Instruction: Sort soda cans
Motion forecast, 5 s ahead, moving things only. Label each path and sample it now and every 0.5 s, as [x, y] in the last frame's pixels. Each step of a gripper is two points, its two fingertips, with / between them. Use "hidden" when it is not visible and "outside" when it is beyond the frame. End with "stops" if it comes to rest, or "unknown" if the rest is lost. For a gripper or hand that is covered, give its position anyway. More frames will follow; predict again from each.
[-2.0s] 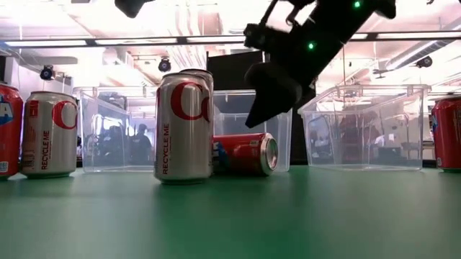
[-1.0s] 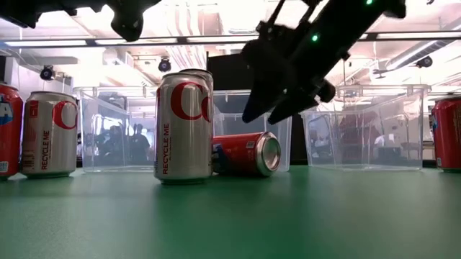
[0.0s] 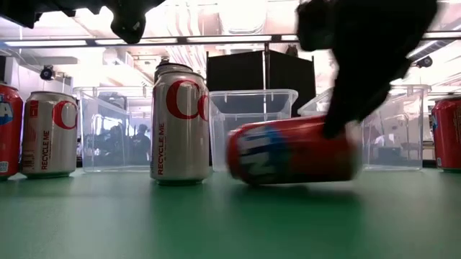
red Fanta can: [294, 151] [357, 154] [353, 153] [351, 153] [349, 153] [348, 153] [350, 153] [361, 153] [366, 150] [366, 153] [373, 154]
left gripper: [164, 0]/[134, 42] [140, 0]/[126, 28] [133, 0]/[126, 11] [136, 0]/[128, 14] [140, 0]/[130, 20] [144, 0]/[131, 25] stops
right gripper: [328, 137]/[339, 131] [354, 84]/[358, 56] [349, 91]/[352, 68] [311, 109]/[313, 97] [298, 109]/[301, 104] [291, 107]/[296, 107] [292, 126]/[296, 122] [309, 173]/[305, 166] [325, 151]/[308, 148] [349, 175]/[316, 168] [362, 181]/[319, 167]

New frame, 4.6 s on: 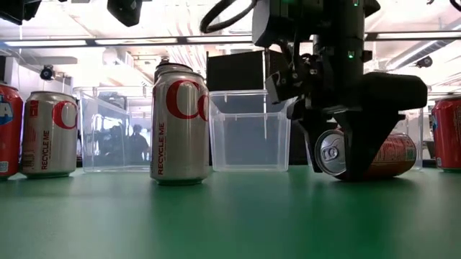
red Fanta can: [366, 154] [375, 154] [381, 140] [359, 68] [335, 1] [315, 1] [315, 4] [309, 11] [311, 29] [313, 47] [313, 16]
left gripper: [144, 0]/[133, 26] [144, 0]/[133, 25] [144, 0]/[133, 24] outside outside [250, 1]/[218, 29] [283, 7]/[248, 36] [282, 16]/[247, 46] [304, 45]/[264, 61] [326, 73]/[281, 76] [304, 16]/[263, 32]
right gripper: [354, 180]/[318, 172] [368, 181]/[323, 169] [383, 164]/[331, 158] [343, 90]/[305, 86] outside outside outside outside outside [323, 16]/[339, 14] outside

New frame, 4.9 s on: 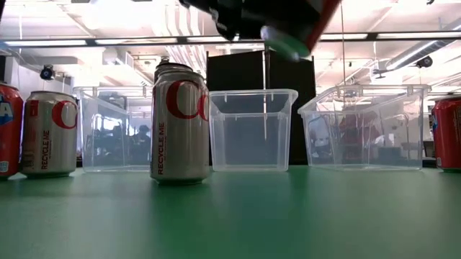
red Fanta can: [305, 14] [342, 24] [353, 59] [356, 118] [357, 137] [357, 137] [357, 137] [355, 137] stops
left gripper: [318, 19]/[277, 35] [248, 3]/[203, 24] [193, 0]/[181, 10] [189, 0]/[178, 11] [187, 0]/[177, 12] [180, 0]/[170, 8] [173, 0]/[164, 4] [171, 0]/[162, 5] [170, 0]/[160, 6] stops
right gripper: outside [353, 11]/[360, 10] [351, 49]/[358, 46] [351, 107]/[357, 104] [357, 122]/[363, 117] [391, 100]/[390, 92] [424, 79]/[418, 66] [427, 87]/[417, 71] [430, 95]/[417, 75] [441, 104]/[424, 87] [455, 113]/[437, 101]

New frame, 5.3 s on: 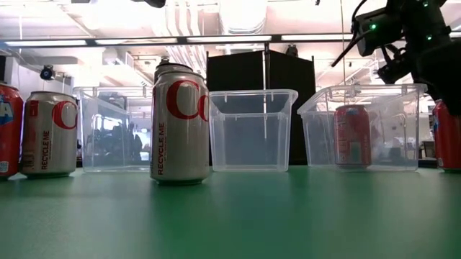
red Fanta can: [451, 134] [448, 127] [449, 124] [456, 122] [415, 111] [373, 100] [349, 102] [350, 121] [350, 137] hidden hidden
left gripper: [169, 0]/[158, 7] [169, 0]/[158, 8] [169, 0]/[158, 8] [169, 0]/[158, 8] [169, 0]/[158, 8] [169, 0]/[158, 8] [168, 0]/[158, 8] [166, 0]/[155, 8] [154, 7]/[143, 11] [98, 37]/[88, 24] [29, 56]/[35, 43]
right gripper: [457, 115]/[438, 102] [453, 104]/[433, 95] [455, 98]/[432, 91] [460, 81]/[445, 86] [417, 79]/[410, 81] [373, 77]/[374, 76] [347, 84]/[352, 81] [345, 103]/[350, 100] [335, 103]/[339, 98] [295, 40]/[304, 28] [294, 34]/[311, 17]

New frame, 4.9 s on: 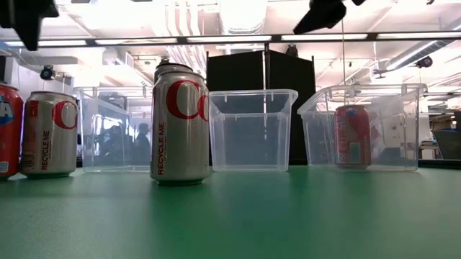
red Fanta can: [7, 131] [7, 131] [9, 123] [15, 104] [20, 85] [59, 45] [162, 68] [265, 94] [298, 102] [311, 103] [311, 103]
left gripper: [32, 50]/[37, 36] [13, 80]/[25, 73] [1, 91]/[22, 87] [1, 76]/[33, 68] [1, 61]/[45, 49] outside outside [247, 43]/[231, 45] [265, 54]/[243, 47] [246, 50]/[234, 36] outside
right gripper: [294, 32]/[311, 17] [294, 40]/[309, 16] [292, 45]/[307, 16] [289, 46]/[303, 18] [285, 47]/[299, 19] [297, 50]/[310, 16] [321, 42]/[326, 21] [344, 32]/[340, 25] [354, 32]/[348, 24] outside [317, 58]/[306, 54]

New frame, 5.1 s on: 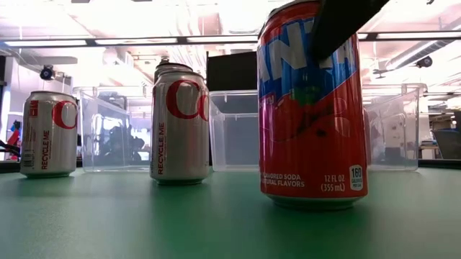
red Fanta can: [311, 103] [298, 47] [313, 39] [324, 81] [322, 110] [325, 131] [327, 137] stops
right gripper: [317, 58]/[306, 54] outside [321, 49]/[331, 46] [316, 70]/[328, 68] [314, 97]/[326, 96] [316, 118]/[329, 116] [308, 85]/[320, 89] [302, 57]/[313, 66] outside outside outside

